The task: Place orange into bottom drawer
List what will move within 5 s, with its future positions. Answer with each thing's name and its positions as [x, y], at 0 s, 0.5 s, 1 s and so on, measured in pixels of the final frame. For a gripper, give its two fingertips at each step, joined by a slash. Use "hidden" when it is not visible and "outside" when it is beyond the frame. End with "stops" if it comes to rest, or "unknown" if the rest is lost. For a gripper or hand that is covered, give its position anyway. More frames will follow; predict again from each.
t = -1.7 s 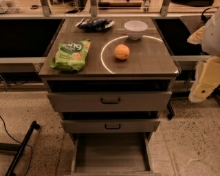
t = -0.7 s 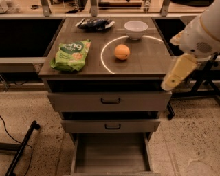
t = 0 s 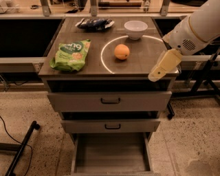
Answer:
orange: [122, 52] [122, 52] [122, 52] [122, 52] [122, 52] [122, 52] [119, 53] [118, 54] [124, 57] [130, 60] [131, 65]
robot gripper: [151, 79]/[163, 39] [147, 76]/[160, 37] [135, 72]/[150, 37] [120, 68]/[137, 37] [111, 66]/[128, 39] [110, 64]/[125, 40] [110, 61]/[120, 45] [112, 59]/[118, 50] [119, 63]/[124, 52] [125, 67]/[131, 54] [125, 72]/[131, 59]

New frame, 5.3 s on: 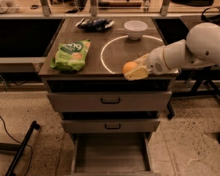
orange: [131, 69] [133, 80] [136, 91] [136, 101] [136, 107] [136, 113] [135, 123] [134, 130] [131, 134] [126, 139] [119, 145]
robot gripper: [126, 76]/[131, 64] [128, 87]/[133, 74] [131, 98]/[135, 84] [131, 108]/[136, 95] [131, 113]/[135, 101] [131, 120]/[135, 107] [130, 130]/[134, 117] [129, 137]/[133, 124] [127, 141]/[131, 128] [122, 146]/[126, 133] [115, 151]/[119, 139]

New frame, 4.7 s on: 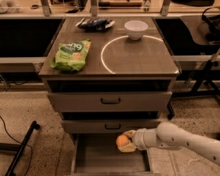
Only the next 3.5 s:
orange: [122, 141] [118, 146] [116, 148] [118, 150] [119, 152] [119, 153] stops
robot gripper: [119, 147]/[123, 135] [114, 152]/[118, 140] [112, 154]/[116, 142] [114, 156]/[118, 144] [115, 158]/[120, 146] [116, 159]/[120, 148] stops

